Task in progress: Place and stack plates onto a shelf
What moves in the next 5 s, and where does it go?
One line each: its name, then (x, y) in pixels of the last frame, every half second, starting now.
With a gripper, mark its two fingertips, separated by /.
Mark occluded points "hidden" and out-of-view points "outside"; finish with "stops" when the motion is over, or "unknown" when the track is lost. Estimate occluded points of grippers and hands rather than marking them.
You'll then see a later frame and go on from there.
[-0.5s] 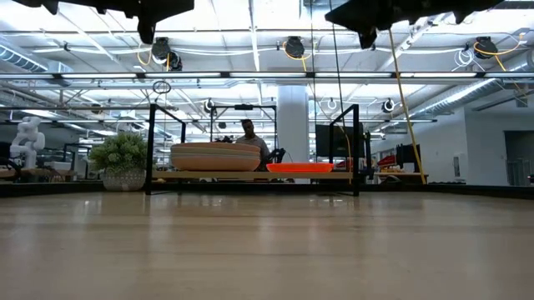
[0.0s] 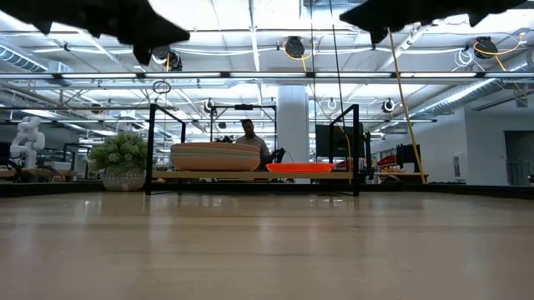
robot's left gripper: (190, 32)/(190, 32) (180, 63)/(180, 63) (170, 78)/(170, 78) (160, 88)/(160, 88) (149, 71)/(149, 71) (134, 73)/(133, 73) stops
robot's right gripper: (338, 14)/(338, 14) (363, 60)/(363, 60) (385, 92)/(385, 92) (384, 103)/(384, 103) (385, 97)/(385, 97) (392, 101)/(392, 101) (406, 91)/(406, 91) (408, 91)/(408, 91) (417, 82)/(417, 82) (425, 77)/(425, 77) (425, 75)/(425, 75)

